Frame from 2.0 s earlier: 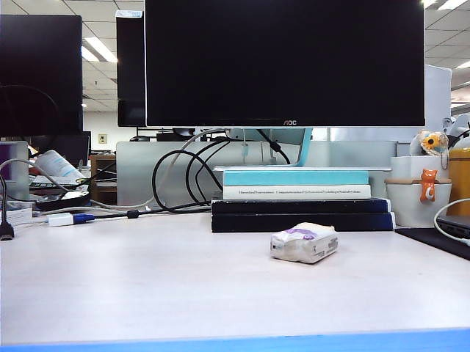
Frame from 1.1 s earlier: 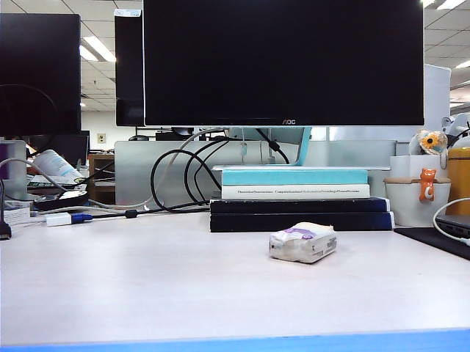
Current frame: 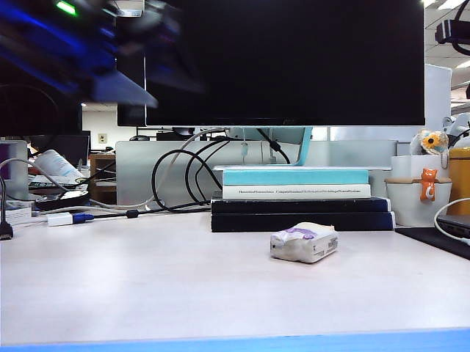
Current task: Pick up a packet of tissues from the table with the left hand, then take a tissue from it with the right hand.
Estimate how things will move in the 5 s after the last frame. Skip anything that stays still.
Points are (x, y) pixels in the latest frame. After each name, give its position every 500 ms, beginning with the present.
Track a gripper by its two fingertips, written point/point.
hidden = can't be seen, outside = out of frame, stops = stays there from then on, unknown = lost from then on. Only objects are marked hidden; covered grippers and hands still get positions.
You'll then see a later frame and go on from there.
white and purple tissue packet: (304, 243) (304, 243) (304, 243) (304, 243) (307, 243) (315, 244) (317, 232) (311, 196) (299, 159) (330, 121) (334, 111)
folded cream tissue: (308, 232) (308, 232) (308, 232) (308, 232) (311, 232) (319, 233) (321, 222) (316, 186) (305, 148) (337, 104) (341, 93)
robot's left gripper: (153, 98)/(200, 86) (217, 136)/(267, 116) (266, 177)/(330, 166) (273, 216)/(338, 215) (289, 243)/(355, 244) (297, 251)/(361, 256) (313, 253)/(345, 260) (296, 200)/(320, 211) (294, 169)/(307, 172) (326, 137)/(334, 129) (331, 128)/(338, 119)
robot's right gripper: (468, 95)/(469, 95) (450, 127)/(452, 127) (446, 132)/(448, 133) (446, 136)/(448, 136) (445, 143)/(447, 144) (445, 145)/(447, 145) (446, 144)/(448, 144) (441, 154)/(443, 154) (398, 128)/(416, 145) (395, 70)/(401, 101) (363, 68)/(368, 102)

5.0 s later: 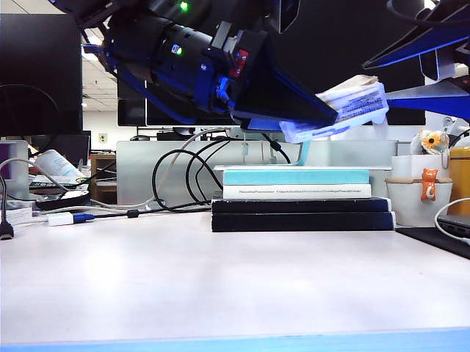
white and purple tissue packet: (334, 111) (332, 115) (324, 122) (293, 141) (262, 161) (236, 180) (230, 201) (229, 246) stops
folded cream tissue: (342, 93) (341, 97) (342, 103) (350, 122) (359, 141) (365, 169) (365, 223) (374, 227) (347, 245) (339, 251) (339, 251)
robot's left gripper: (331, 128)/(338, 119) (322, 141)/(331, 135) (334, 124)/(341, 117) (349, 132)/(359, 125) (280, 164)/(287, 159) (238, 172)/(249, 173) (225, 204)/(236, 206) (210, 205)/(245, 202) (212, 178)/(247, 171) (197, 153)/(235, 146) (88, 71)/(128, 65)
robot's right gripper: (363, 68)/(368, 102) (359, 60)/(363, 90) (359, 58)/(362, 89) (362, 82)/(362, 85) (373, 112)/(374, 114) (371, 169)/(372, 170) (360, 189)/(374, 205) (358, 187)/(384, 213) (346, 165)/(373, 192) (350, 151)/(382, 173) (401, 53)/(439, 65)

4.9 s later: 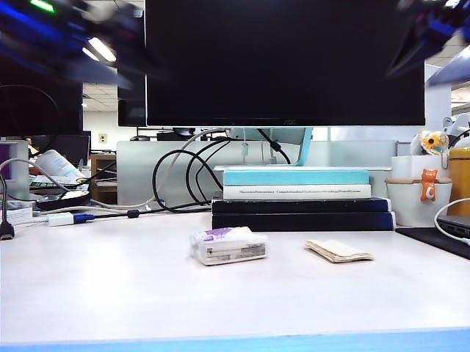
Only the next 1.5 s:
robot's left gripper: (127, 81)/(165, 74) outside/(36, 34) outside outside
robot's right gripper: (389, 73)/(425, 86) outside outside outside

